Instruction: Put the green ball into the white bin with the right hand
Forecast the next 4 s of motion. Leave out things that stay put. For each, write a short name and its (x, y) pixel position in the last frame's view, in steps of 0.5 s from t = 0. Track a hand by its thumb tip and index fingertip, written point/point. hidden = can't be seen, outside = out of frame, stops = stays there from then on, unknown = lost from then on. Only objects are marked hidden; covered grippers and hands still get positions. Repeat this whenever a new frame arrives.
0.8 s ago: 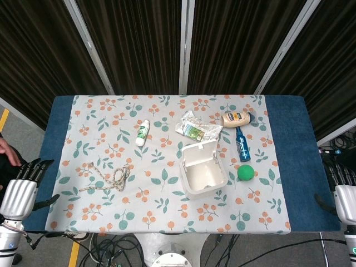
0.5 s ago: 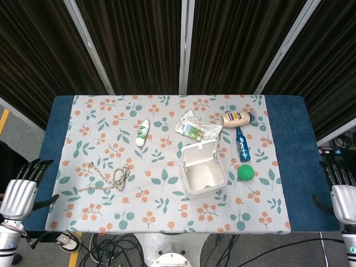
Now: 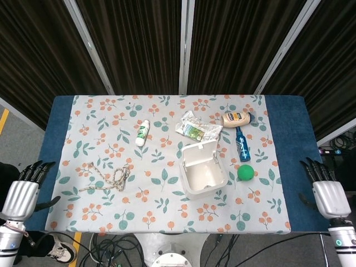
green ball: (245, 172) (245, 172) (245, 172) (245, 173) (245, 174) (248, 168) (235, 165) (216, 171) (206, 171)
right robot hand: (299, 194)/(300, 161) (265, 186)/(256, 157) (248, 183)/(236, 157) (247, 183)/(237, 160) (247, 182)/(239, 164) (249, 177)/(243, 159) (238, 175)/(228, 157) (221, 181)/(207, 162) (229, 184)/(213, 154)
human hand: outside outside (7, 160)/(11, 159) (2, 141)/(5, 142) (7, 180)/(14, 175) (7, 189)/(15, 183) (9, 154)/(14, 152) (11, 156)/(17, 153) (7, 185)/(13, 179)

